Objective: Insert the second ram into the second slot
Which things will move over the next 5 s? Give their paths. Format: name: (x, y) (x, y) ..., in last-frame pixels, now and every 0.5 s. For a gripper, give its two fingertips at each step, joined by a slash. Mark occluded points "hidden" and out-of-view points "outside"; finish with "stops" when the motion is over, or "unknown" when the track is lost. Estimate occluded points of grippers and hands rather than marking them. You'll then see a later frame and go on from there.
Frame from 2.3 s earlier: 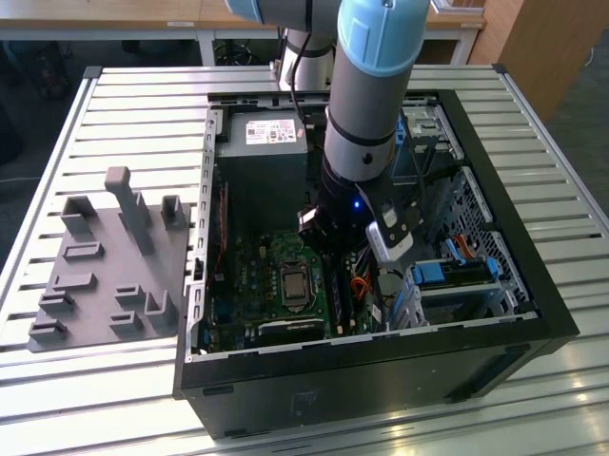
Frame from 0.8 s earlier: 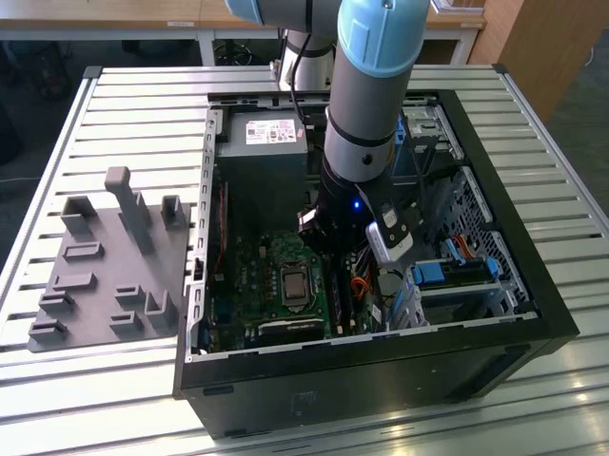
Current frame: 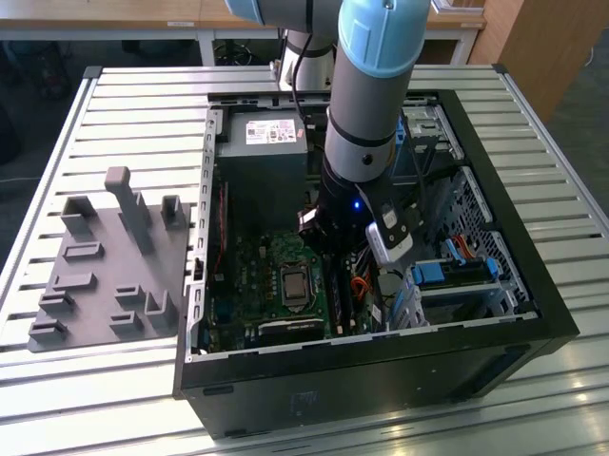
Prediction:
black robot gripper: (328, 264)/(336, 264) (328, 265)/(336, 265) (328, 266)/(336, 266) (326, 266)/(338, 266) (324, 265)/(341, 264) (324, 257)/(342, 257) (327, 252)/(342, 252) (329, 253)/(338, 253) (331, 256)/(336, 256) (330, 259)/(335, 259) (330, 261)/(335, 261)

